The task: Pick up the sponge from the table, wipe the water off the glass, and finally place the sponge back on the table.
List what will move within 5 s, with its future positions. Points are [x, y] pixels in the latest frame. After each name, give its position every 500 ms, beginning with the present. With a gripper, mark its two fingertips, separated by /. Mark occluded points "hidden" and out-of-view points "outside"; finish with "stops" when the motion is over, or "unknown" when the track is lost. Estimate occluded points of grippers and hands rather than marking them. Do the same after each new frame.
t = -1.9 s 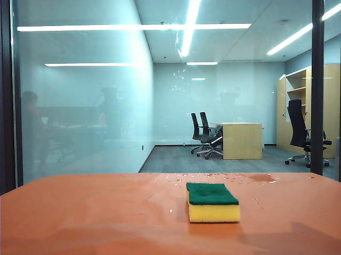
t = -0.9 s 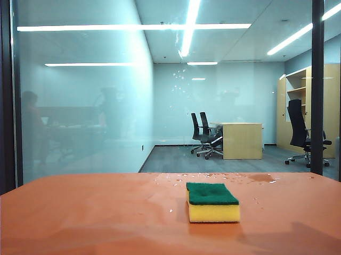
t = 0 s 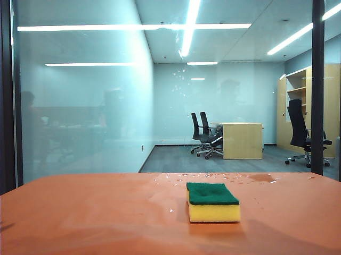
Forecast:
green and yellow sponge: [212, 202] [212, 202] [212, 202] [212, 202] [212, 202] [210, 202] [208, 200] [207, 163] [209, 127] [206, 87] [197, 73]
robot's left gripper: outside outside/[6, 91] outside/[7, 92] outside/[7, 92] outside/[7, 92] outside/[7, 92] outside/[7, 92] outside/[7, 92] outside/[7, 92] outside/[7, 83] outside/[4, 80]
robot's right gripper: outside [314, 80]/[323, 86] [248, 140]/[276, 164] [221, 164]/[248, 186] [200, 182]/[227, 201] [204, 205]/[211, 210] [209, 204]/[209, 205] [208, 160]/[209, 160] [208, 128]/[209, 128] [208, 79]/[208, 79] [197, 72]/[197, 72]

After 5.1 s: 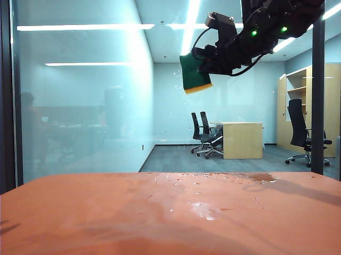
green and yellow sponge: [195, 73] [188, 69] [185, 75] [184, 107] [185, 109] [183, 80] [182, 71] [182, 95] [185, 129] [184, 83] [187, 69]
robot's right gripper: [195, 69]/[195, 69] [187, 65]/[187, 65] [186, 72]/[186, 72] [185, 108]/[185, 108] [186, 115]/[187, 115] [185, 74]/[185, 74] [184, 65]/[185, 66] [184, 110]/[184, 110] [185, 129]/[186, 129] [185, 81]/[185, 81] [188, 59]/[188, 59]

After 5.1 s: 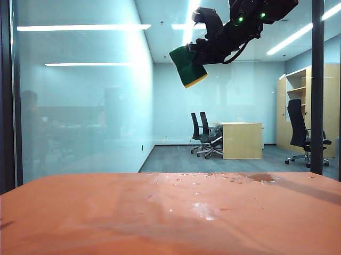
green and yellow sponge: [188, 65] [197, 58] [229, 65] [248, 85] [233, 127] [207, 154] [196, 183] [189, 199] [192, 201] stops
robot's left gripper: outside outside outside outside outside outside outside/[3, 82] outside/[3, 86] stops
robot's right gripper: [188, 63]/[189, 63] [198, 55]/[199, 55] [230, 62]/[230, 62] [251, 85]/[251, 85] [233, 127]/[234, 127] [205, 155]/[205, 155] [197, 184]/[200, 186] [190, 178]/[203, 190] [198, 181]/[211, 190] [225, 137]/[228, 138] [302, 86]/[302, 86]

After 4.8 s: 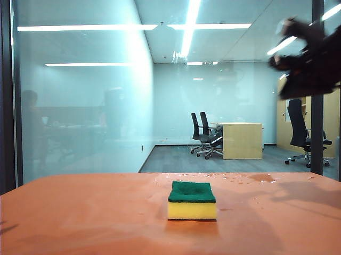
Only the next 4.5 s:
robot's left gripper: outside/[3, 86] outside/[1, 87] outside outside outside outside outside outside outside outside
robot's right gripper: [275, 100]/[275, 100] [326, 71]/[326, 71] outside outside outside outside outside outside stops

